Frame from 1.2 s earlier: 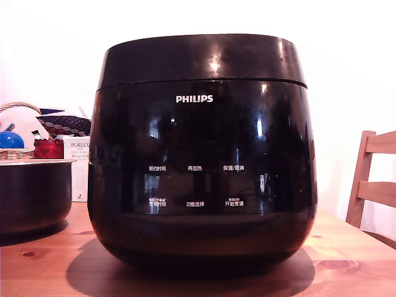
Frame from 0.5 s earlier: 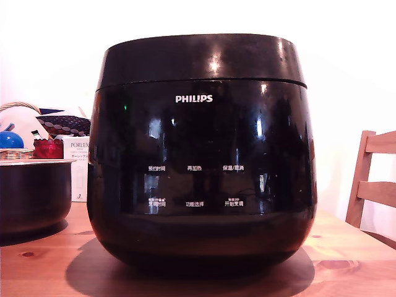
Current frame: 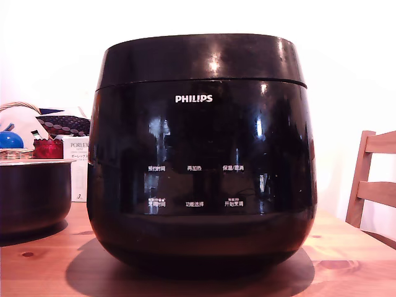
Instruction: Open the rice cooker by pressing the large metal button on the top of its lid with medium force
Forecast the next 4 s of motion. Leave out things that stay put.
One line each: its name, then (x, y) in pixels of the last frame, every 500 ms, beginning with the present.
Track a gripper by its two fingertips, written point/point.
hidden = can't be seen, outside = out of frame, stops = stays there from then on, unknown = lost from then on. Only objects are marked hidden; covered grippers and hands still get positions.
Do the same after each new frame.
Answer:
black rice cooker lid: (201, 59) (201, 59) (201, 59) (201, 59) (201, 59) (201, 59) (201, 59) (201, 43) (202, 30)
robot gripper: outside outside outside (210, 16)/(210, 11) (210, 41)/(209, 37) (207, 42)/(206, 38) (214, 41)/(213, 37) outside outside

